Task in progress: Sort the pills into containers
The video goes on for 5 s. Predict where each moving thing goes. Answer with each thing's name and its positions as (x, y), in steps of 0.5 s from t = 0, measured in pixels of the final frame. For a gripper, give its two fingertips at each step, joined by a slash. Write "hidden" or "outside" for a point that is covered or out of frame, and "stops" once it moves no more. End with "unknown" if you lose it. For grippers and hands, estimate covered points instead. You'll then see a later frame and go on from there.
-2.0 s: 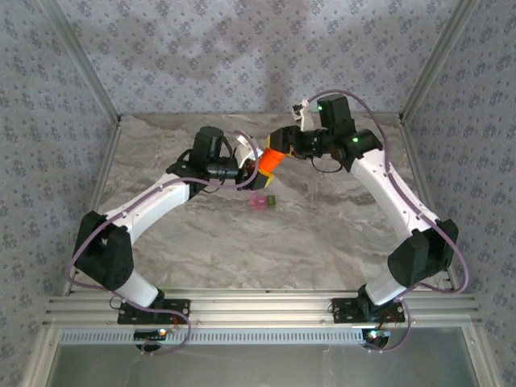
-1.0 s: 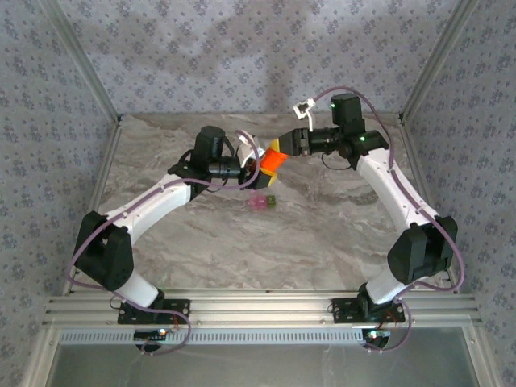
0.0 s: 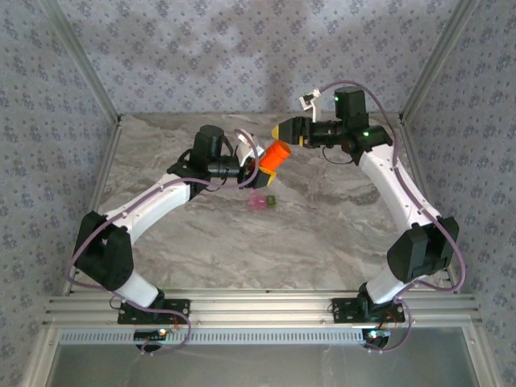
orange pill bottle: (268, 161) (268, 162) (268, 162) (268, 161) (267, 161) (267, 160) (265, 160) (257, 160) (250, 160) (243, 160) (241, 161)
orange bottle cap: (281, 148) (281, 148) (280, 147) (280, 147) (279, 146) (280, 141) (281, 135) hidden hidden hidden hidden
robot's left gripper: (270, 163)/(275, 174) (269, 163)/(274, 174) (268, 161)/(274, 173) (268, 161)/(274, 172) (268, 160)/(274, 172) (268, 159)/(274, 171) (267, 160)/(273, 172) (263, 163)/(270, 175) (248, 159)/(257, 169) (243, 158)/(253, 168) (241, 160)/(252, 169)
robot's right gripper: (273, 133)/(283, 136) (290, 122)/(306, 132) (270, 137)/(288, 146) (268, 141)/(286, 149) (274, 145)/(283, 148) (278, 144)/(282, 143) (277, 138)/(282, 137) (309, 140)/(318, 143) (322, 200)/(333, 203) (321, 210)/(337, 214) (314, 196)/(335, 201)

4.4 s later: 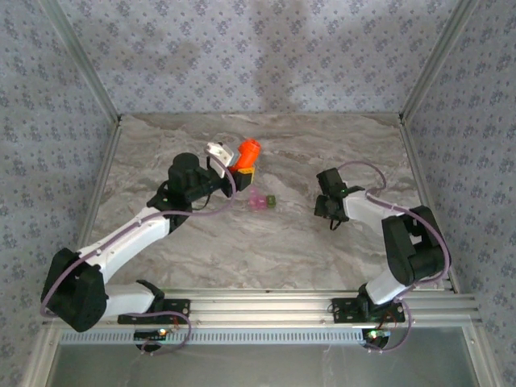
orange pill bottle: (244, 160) (241, 161) (239, 162) (237, 167) (235, 176) (236, 189) (240, 197) (241, 201) (242, 204) stops
robot's left gripper: (243, 158)/(253, 169) (242, 158)/(253, 168) (239, 160)/(249, 170) (235, 163)/(246, 172) (232, 177)/(243, 186) (232, 192)/(242, 200) (236, 199)/(246, 207) (238, 202)/(247, 210) (237, 209)/(247, 216) stops
robot's right gripper: (322, 209)/(337, 212) (317, 204)/(338, 209) (284, 187)/(305, 189) (270, 193)/(291, 193) (269, 194)/(289, 193) (274, 188)/(294, 188) (274, 182)/(294, 183) (272, 179)/(292, 181) (269, 183)/(289, 184) (268, 185)/(286, 186) (268, 192)/(286, 192)

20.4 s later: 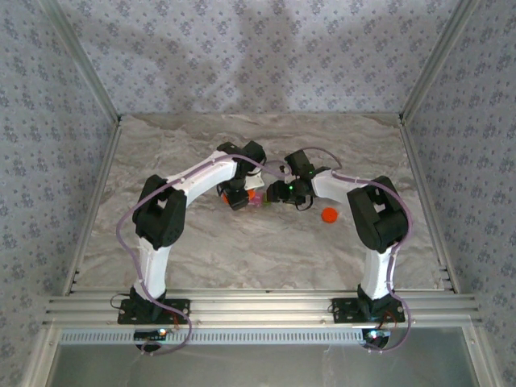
orange pill bottle: (239, 194) (239, 195) (239, 196) (238, 197) (237, 198) (239, 200) (242, 198) (243, 186) (245, 169) (248, 149) (253, 139)
robot's left gripper: (229, 194)/(235, 205) (229, 194)/(236, 206) (230, 194)/(236, 206) (228, 197)/(235, 208) (223, 198)/(231, 208) (228, 199)/(237, 208) (234, 197)/(243, 206) (235, 189)/(246, 197) (238, 167)/(249, 176) (245, 147)/(257, 157) (254, 130)/(267, 140)
robot's right gripper: (269, 198)/(283, 200) (270, 198)/(283, 200) (269, 198)/(283, 200) (270, 198)/(283, 200) (269, 198)/(282, 200) (269, 197)/(282, 198) (269, 196)/(282, 198) (270, 195)/(283, 196) (275, 183)/(291, 185) (309, 183)/(330, 187) (318, 209)/(341, 212)

